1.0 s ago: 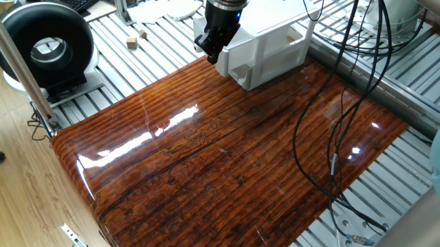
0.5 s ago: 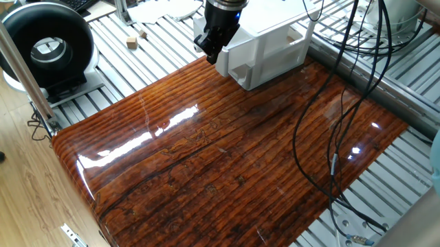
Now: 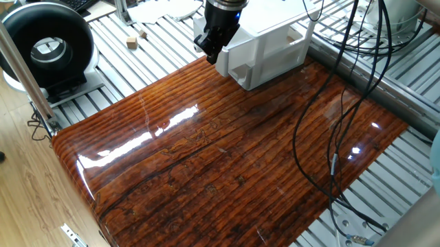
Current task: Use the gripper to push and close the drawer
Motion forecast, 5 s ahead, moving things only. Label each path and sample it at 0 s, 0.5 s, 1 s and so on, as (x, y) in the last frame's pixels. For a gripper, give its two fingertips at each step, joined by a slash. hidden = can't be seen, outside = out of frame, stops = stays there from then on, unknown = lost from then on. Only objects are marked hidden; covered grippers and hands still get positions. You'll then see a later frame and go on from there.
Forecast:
gripper: (210, 62)/(211, 61) (209, 61)/(209, 61) (208, 61)/(208, 61) (207, 61)/(208, 61) (209, 62)/(209, 62) (217, 66)/(218, 66) (216, 62)/(216, 61) (220, 57)/(220, 56) (220, 53)/(221, 53) (224, 48)/(224, 47) (227, 45)/(227, 45)

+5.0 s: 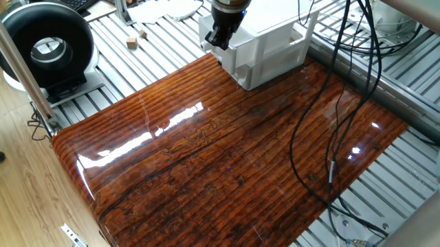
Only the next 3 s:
white plastic drawer with white knob: (244, 34) (244, 34) (262, 26) stops
gripper: (224, 47)/(224, 47) (227, 45)/(228, 45) (231, 45)/(231, 45) (239, 47)/(239, 47) (244, 46)/(244, 45) (246, 44)/(246, 44) (240, 51)/(240, 51)

